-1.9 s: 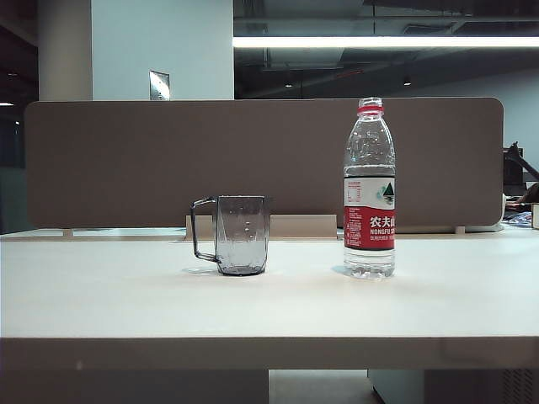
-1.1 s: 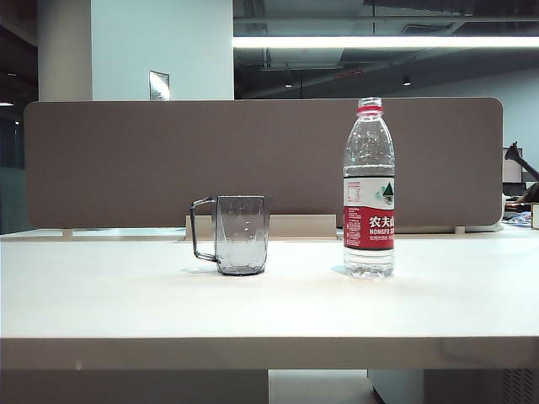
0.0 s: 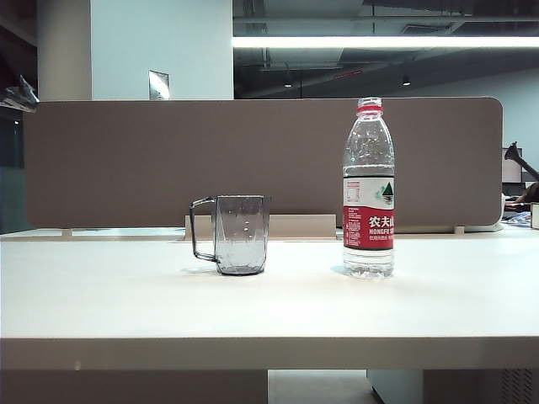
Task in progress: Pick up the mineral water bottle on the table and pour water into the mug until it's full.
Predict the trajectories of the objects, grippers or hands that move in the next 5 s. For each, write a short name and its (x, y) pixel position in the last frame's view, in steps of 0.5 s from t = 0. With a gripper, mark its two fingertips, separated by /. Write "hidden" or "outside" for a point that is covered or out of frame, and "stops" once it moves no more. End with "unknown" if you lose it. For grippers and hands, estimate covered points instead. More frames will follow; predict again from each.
clear water bottle with red label: (369, 190) (369, 190) (369, 190) (369, 190) (369, 190) (369, 190) (371, 191) (366, 190) (357, 187) (344, 181) (346, 179)
robot's right gripper: outside (483, 27)/(500, 31) (416, 132)/(445, 135) (379, 177)/(434, 189) (361, 201)/(412, 211) (344, 214)/(393, 223) (340, 202)/(376, 209) (339, 206)/(370, 209) (335, 210)/(362, 202) (330, 205)/(350, 186) (339, 205)/(350, 179)

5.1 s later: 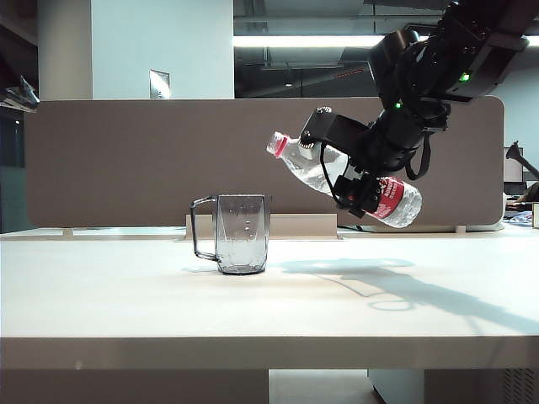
clear water bottle with red label: (346, 178) (337, 153) (326, 161) (330, 161) (336, 161) (340, 160) (343, 152) (344, 149) (344, 147) stops
robot's right gripper: (341, 205)/(351, 179) (336, 175)/(343, 148) (330, 185)/(330, 155) (335, 184)/(335, 154) (343, 184)/(340, 153) (347, 182)/(342, 151) (349, 171)/(345, 140) (352, 170)/(347, 139) stops

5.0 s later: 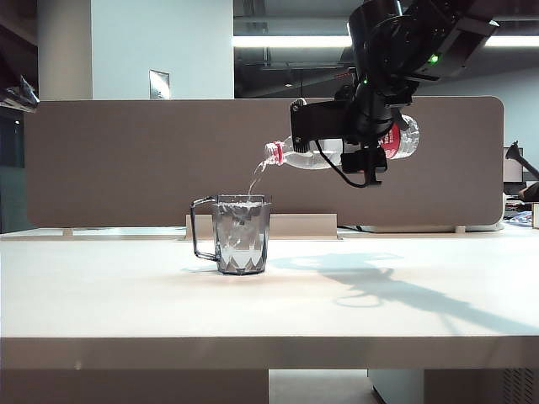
clear water bottle with red label: (344, 145) (341, 144) (337, 142) (330, 147) (336, 151) (340, 182) (337, 190) stops
robot's right gripper: (351, 167)/(346, 136) (350, 167)/(346, 136) (335, 166)/(348, 139) (305, 161)/(334, 153) (312, 165)/(344, 171) (316, 198)/(349, 203) (305, 205)/(346, 209) (304, 215)/(352, 217) (328, 209)/(380, 208) (411, 177)/(412, 177) (474, 188)/(474, 188)

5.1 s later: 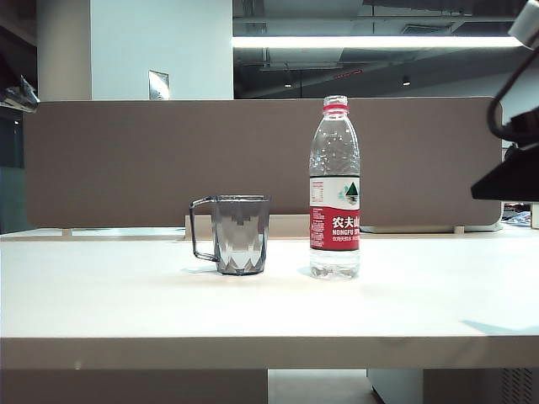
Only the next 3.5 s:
robot's left gripper: (33, 106)/(33, 106) (34, 106)/(34, 106) (33, 106)/(33, 106) (33, 106)/(33, 106) (23, 92)/(23, 92) outside outside outside
robot's right gripper: (481, 193)/(481, 193) outside outside outside stops

